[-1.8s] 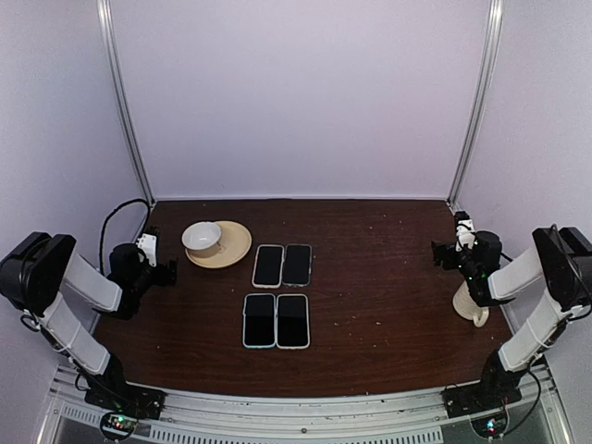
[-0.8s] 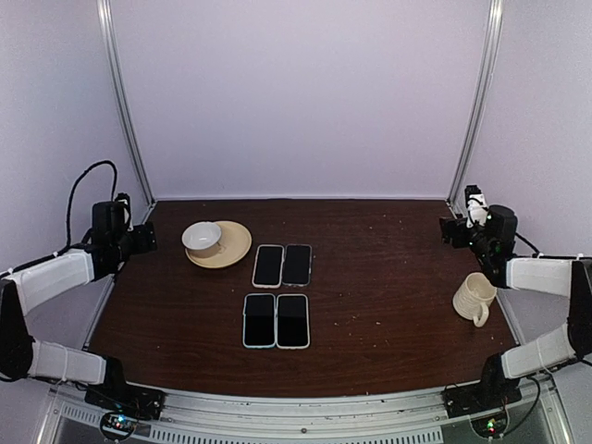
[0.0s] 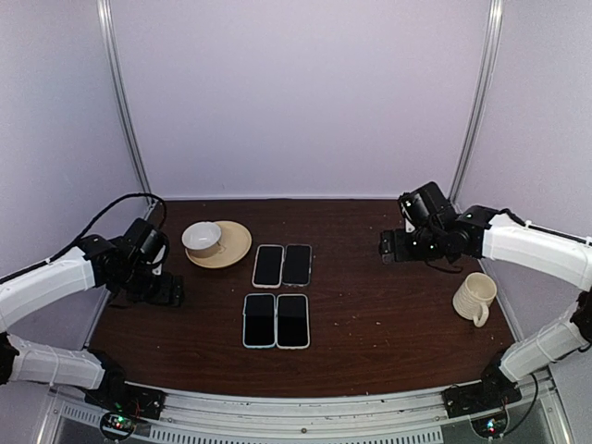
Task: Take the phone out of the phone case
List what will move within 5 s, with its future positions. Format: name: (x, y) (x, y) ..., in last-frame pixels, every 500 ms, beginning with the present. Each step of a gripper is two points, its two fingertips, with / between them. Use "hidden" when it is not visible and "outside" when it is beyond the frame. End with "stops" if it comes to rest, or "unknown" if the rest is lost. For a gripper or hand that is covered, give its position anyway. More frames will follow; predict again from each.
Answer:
pink phone with black screen: (292, 321) hidden hidden hidden hidden hidden hidden (315, 311) stops
white phone case: (292, 321) hidden hidden hidden hidden hidden hidden (315, 311) stops
robot's left gripper: (152, 296)/(184, 298) (143, 287)/(178, 295) (141, 288)/(176, 297) (139, 286)/(174, 295) stops
robot's right gripper: (380, 249)/(415, 246) (323, 307)/(362, 297) (285, 348)/(324, 334) (275, 356)/(312, 341) (277, 352)/(313, 337) (292, 340)/(325, 325) (312, 334)/(346, 318) (300, 326)/(333, 308) (309, 323)/(339, 304) (308, 323)/(333, 308) (309, 323)/(332, 308)

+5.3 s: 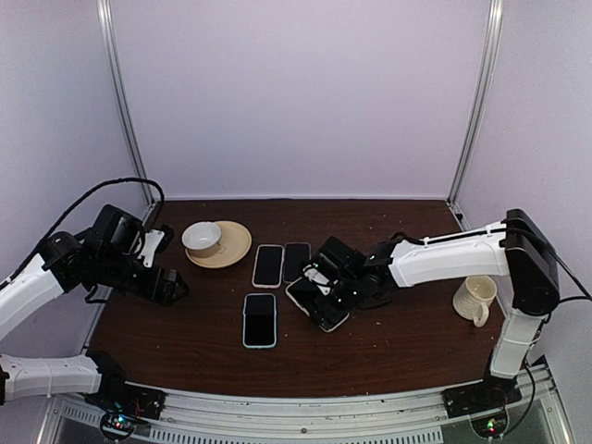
pink phone with black screen: (317, 303) (308, 278) (300, 261) (293, 251) (289, 245) (288, 249) (287, 252) (286, 255) (285, 257) (286, 265) (292, 272)
white phone case: (317, 303) (308, 278) (300, 261) (293, 251) (289, 245) (288, 249) (287, 252) (286, 255) (285, 257) (286, 265) (292, 272)
robot's left gripper: (162, 283)/(188, 291) (209, 276)/(225, 280) (239, 262)/(250, 256) (259, 262)/(269, 255) (259, 254)/(270, 245) (261, 247)/(267, 242) (268, 247)/(270, 246) (270, 246)/(272, 245) (263, 243)/(265, 244) (266, 251)/(265, 254) (266, 263)/(265, 267)
robot's right gripper: (313, 319)/(334, 301) (309, 298)/(328, 274) (302, 285)/(322, 259) (296, 277)/(316, 250) (292, 276)/(312, 247) (289, 282)/(308, 252) (290, 282)/(309, 252) (290, 273)/(319, 238) (323, 260)/(349, 227) (342, 304)/(353, 260) (325, 307)/(329, 272)

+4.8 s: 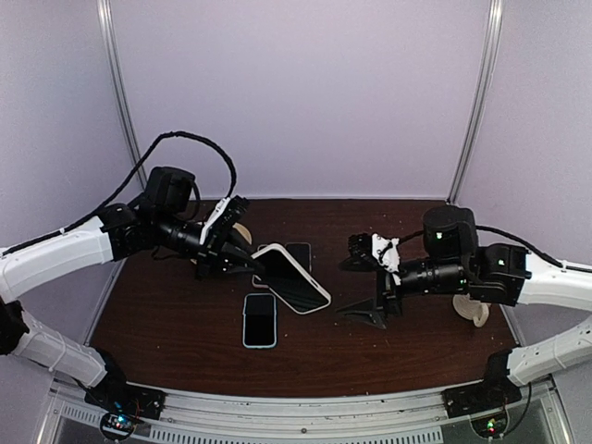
pink phone with black screen: (290, 278) (294, 260) (293, 257) (291, 258) (293, 271) (302, 287) (311, 299) (310, 301) (303, 302) stops
white phone case: (290, 278) (294, 260) (293, 257) (291, 258) (293, 271) (302, 287) (311, 298) (310, 300) (303, 302) (301, 303) (300, 305)
robot's left gripper: (265, 264)/(264, 268) (265, 248)/(264, 252) (264, 244)/(263, 248) (263, 246)/(262, 249) (260, 245)/(253, 264) (245, 246)/(234, 279) (248, 265)/(235, 294) (257, 282)/(242, 308) (267, 300)/(255, 321) (270, 300)/(260, 321) (269, 305)/(264, 316)
robot's right gripper: (336, 311)/(340, 268) (311, 299)/(314, 274) (304, 280)/(308, 263) (302, 273)/(304, 266) (303, 277)/(304, 275) (314, 290)/(314, 288) (328, 299)/(327, 297) (326, 299)/(325, 297) (319, 299)/(318, 297) stops

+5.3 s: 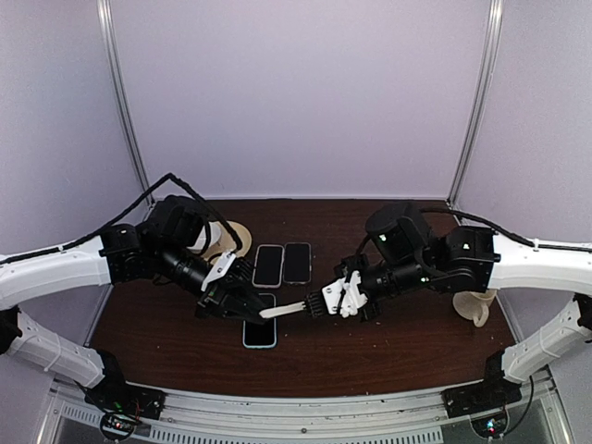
pink phone with black screen: (299, 306) (300, 316) (300, 320) (296, 318) (292, 314) (293, 308) (295, 311) (293, 319) (291, 331) (290, 334) (301, 330)
white phone case: (299, 306) (300, 315) (300, 319) (296, 317) (292, 313) (293, 308) (295, 309) (293, 317) (290, 327) (289, 331) (301, 328)
robot's left gripper: (269, 311)/(264, 321) (268, 322)/(263, 331) (272, 318)/(263, 334) (268, 310)/(255, 336) (271, 313)/(258, 338) (270, 312)/(264, 325) (269, 316)/(264, 329) (269, 324)/(263, 336) (265, 339)/(257, 350) (263, 342)/(253, 355) (257, 292)/(249, 316)
robot's right gripper: (315, 303)/(315, 302) (316, 311)/(315, 309) (317, 312)/(316, 311) (316, 318)/(315, 316) (312, 310)/(312, 308) (311, 302)/(310, 301) (310, 304)/(309, 302) (310, 309)/(309, 307) (305, 320)/(304, 318) (302, 326)/(301, 325) (320, 337)/(319, 336)

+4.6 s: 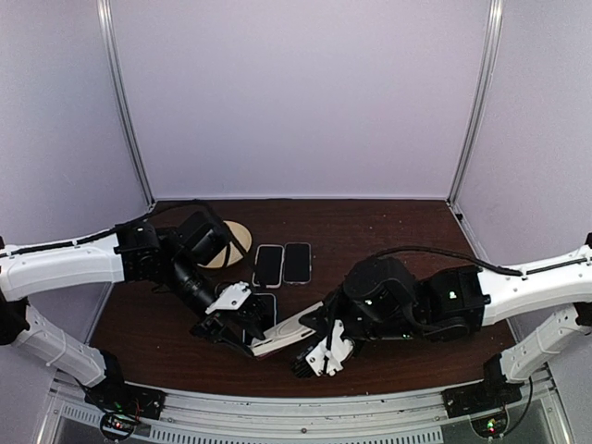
pink phone with black screen: (290, 334) (304, 330) (310, 305) (312, 273) (298, 295) (290, 303) (285, 307) (284, 316) (283, 326) (285, 326) (296, 315)
white phone case: (290, 331) (303, 327) (310, 302) (313, 270) (297, 293) (289, 299) (284, 303) (282, 312) (280, 321) (283, 322) (296, 312)
robot's left gripper: (262, 338)/(252, 353) (253, 281)/(246, 307) (244, 250)/(242, 287) (240, 246)/(239, 295) (249, 275)/(238, 308) (250, 293)/(241, 313) (251, 303)/(245, 316) (249, 312)/(242, 323) (244, 325)/(237, 334) (246, 321)/(234, 339) (246, 292)/(235, 323)
robot's right gripper: (303, 326)/(302, 325) (323, 333)/(322, 331) (325, 302)/(325, 300) (333, 274)/(334, 273) (320, 300)/(320, 298) (309, 307)/(309, 305) (306, 305)/(306, 303) (304, 311)/(304, 309) (303, 323)/(302, 321) (303, 327)/(302, 325) (319, 317)/(318, 315)

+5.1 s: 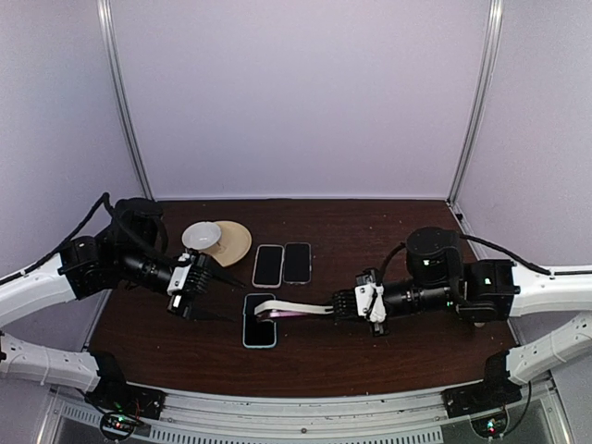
pink phone with black screen: (298, 314) (322, 259) (354, 223) (318, 263) (305, 274) (304, 285) (300, 291) (297, 297) (292, 299) (287, 298) (283, 295)
white phone case: (298, 311) (323, 257) (356, 221) (319, 260) (306, 271) (304, 283) (300, 288) (297, 293) (292, 294) (287, 292) (284, 291)
robot's left gripper: (246, 287)/(235, 319) (240, 239)/(244, 293) (244, 244)/(247, 295) (260, 280)/(250, 316) (261, 294)/(252, 322) (256, 276)/(250, 304) (258, 285)/(254, 302) (259, 287)/(253, 308) (259, 292)/(253, 312) (258, 294)/(255, 306) (256, 292)/(255, 296)
robot's right gripper: (320, 314)/(320, 312) (340, 267)/(341, 265) (366, 232)/(367, 231) (332, 271)/(332, 270) (320, 282)/(320, 281) (320, 293)/(321, 291) (314, 299)/(314, 297) (314, 304)/(314, 302) (308, 306)/(308, 304) (297, 306)/(297, 304) (293, 305)/(294, 303)

